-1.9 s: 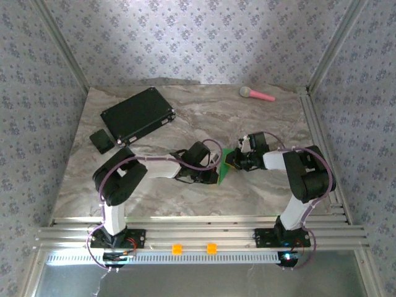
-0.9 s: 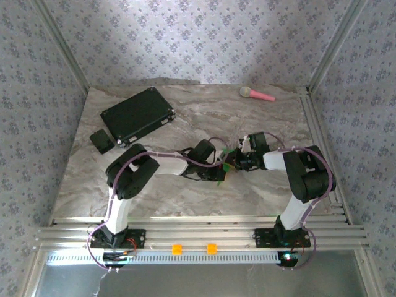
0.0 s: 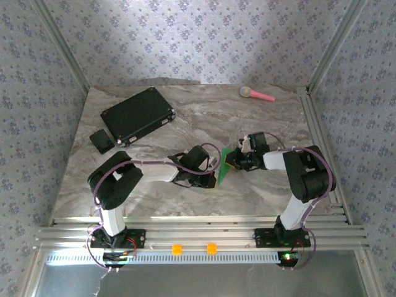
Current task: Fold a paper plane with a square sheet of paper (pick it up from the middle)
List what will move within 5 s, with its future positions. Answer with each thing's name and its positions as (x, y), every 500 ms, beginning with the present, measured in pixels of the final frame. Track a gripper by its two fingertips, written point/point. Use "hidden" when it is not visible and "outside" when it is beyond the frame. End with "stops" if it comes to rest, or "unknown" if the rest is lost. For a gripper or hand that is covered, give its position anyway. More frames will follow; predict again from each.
green paper plane: (226, 161) (226, 161) (226, 161) (226, 161) (226, 162) (221, 168) stops
robot's left gripper: (214, 185)/(214, 185) (227, 177)/(227, 177) (214, 188)/(214, 188) (225, 168)/(225, 168) (222, 173)/(222, 173) (217, 178)/(217, 178) stops
robot's right gripper: (225, 162)/(226, 163) (225, 162)/(226, 163) (225, 162)/(226, 163) (225, 162)/(226, 163) (224, 161)/(226, 162) (225, 159)/(227, 159) (225, 165)/(226, 165) (232, 153)/(233, 154) (226, 160)/(228, 161) (236, 152)/(237, 153) (226, 161)/(226, 161)

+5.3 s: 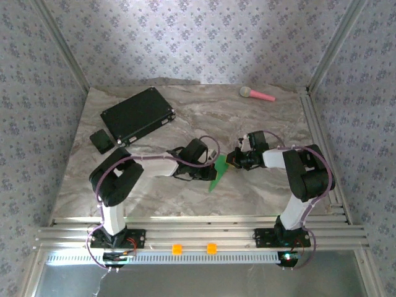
robot's left gripper: (216, 177)/(216, 177) (226, 173)/(226, 173) (219, 180)/(219, 180) (211, 187)/(211, 187) (204, 191)/(204, 191) (222, 180)/(222, 180) (211, 193)/(211, 193) (202, 185)/(202, 185) (208, 168)/(211, 167) (213, 167)/(217, 166) (217, 167)/(218, 167)
robot's right gripper: (226, 161)/(226, 161) (227, 161)/(227, 161) (227, 162)/(227, 162) (227, 162)/(227, 162) (227, 162)/(227, 162) (227, 162)/(227, 162) (227, 162)/(227, 162) (224, 160)/(225, 161) (232, 159)/(235, 161) (230, 167)/(232, 169) (227, 170)/(231, 172)

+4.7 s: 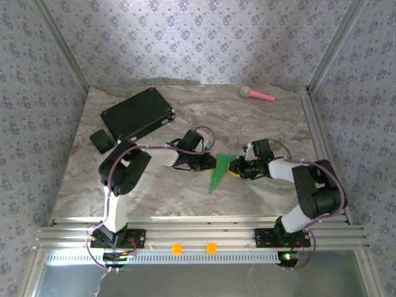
green paper plane: (221, 168) (222, 167) (215, 166) (210, 166) (210, 167) (210, 168) (210, 168) (210, 168) (210, 168) (208, 168) (200, 165)
robot's left gripper: (214, 168)/(216, 167) (217, 167)/(217, 166) (212, 163)/(212, 163) (208, 164)/(208, 164) (203, 165)/(208, 166) (205, 169)/(211, 170) (203, 172)/(210, 174) (204, 172)/(210, 174) (205, 173)/(209, 175) (207, 174)/(207, 174) (197, 167)/(198, 167)
robot's right gripper: (228, 170)/(231, 171) (227, 166)/(232, 170) (219, 158)/(225, 162) (217, 163)/(222, 167) (218, 165)/(218, 165) (218, 165)/(218, 165) (218, 165)/(218, 165) (217, 165)/(218, 166) (217, 165)/(218, 166) (218, 162)/(221, 165) (229, 159)/(233, 163)

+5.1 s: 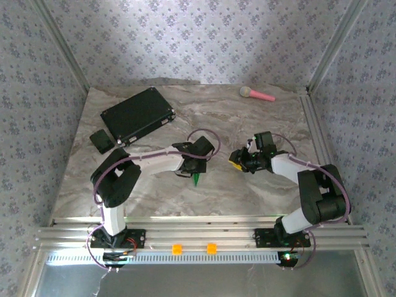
robot's left gripper: (196, 167)/(196, 167) (194, 168)/(195, 168) (193, 169)/(195, 169) (189, 171)/(194, 171) (188, 172)/(197, 172) (189, 172)/(199, 172) (190, 167)/(201, 166) (125, 150)/(145, 143) (101, 154)/(123, 149) (109, 144)/(130, 142) (108, 143)/(129, 140)
robot's right gripper: (229, 160)/(233, 164) (228, 161)/(232, 165) (228, 162)/(232, 166) (227, 163)/(231, 167) (226, 163)/(231, 167) (228, 161)/(233, 165) (237, 152)/(245, 157) (277, 147)/(297, 155) (264, 141)/(284, 142) stops

